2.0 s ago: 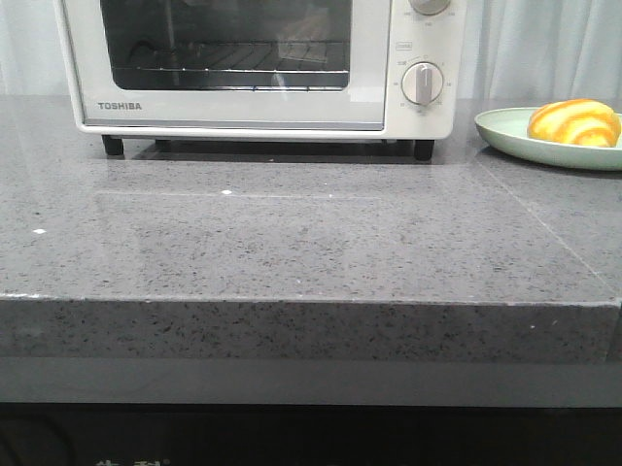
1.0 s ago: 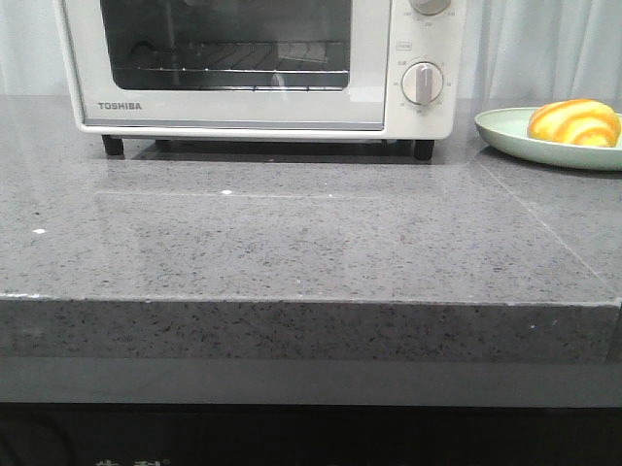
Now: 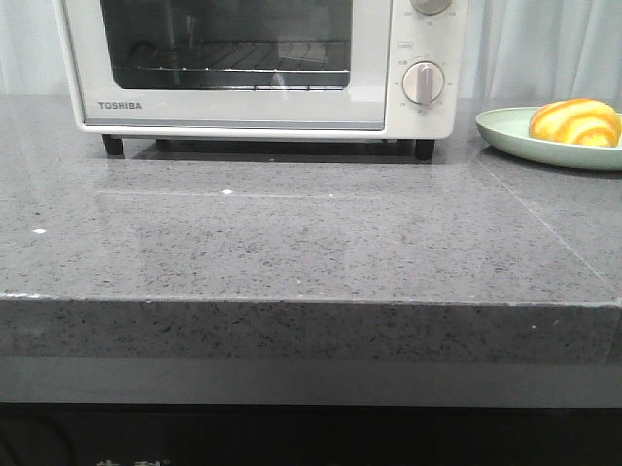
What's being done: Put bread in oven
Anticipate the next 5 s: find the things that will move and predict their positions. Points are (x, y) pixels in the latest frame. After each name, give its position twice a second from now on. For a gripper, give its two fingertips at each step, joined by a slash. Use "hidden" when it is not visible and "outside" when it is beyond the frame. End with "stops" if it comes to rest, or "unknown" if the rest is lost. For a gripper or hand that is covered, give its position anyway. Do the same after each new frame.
oven door with glass window: (227, 52) (227, 52) (227, 52) (227, 52) (227, 52) (227, 52) (227, 52) (211, 154) stops
robot's right gripper: outside outside outside outside outside outside outside outside outside outside (574, 103)/outside

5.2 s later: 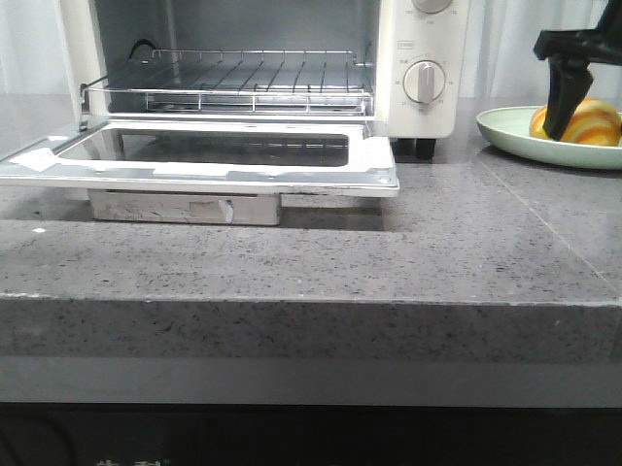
yellow croissant: (574, 124) (579, 104) (595, 46) (581, 0) (429, 24) (323, 44) (291, 51) (271, 53) stops
robot's right gripper: (558, 126)/(620, 132) (563, 137)/(601, 140) (589, 52)/outside outside (447, 19)/(500, 46) (292, 27)/(344, 31) (271, 45)/(313, 40) (263, 65)/(302, 58) (249, 61)/(305, 50) outside outside

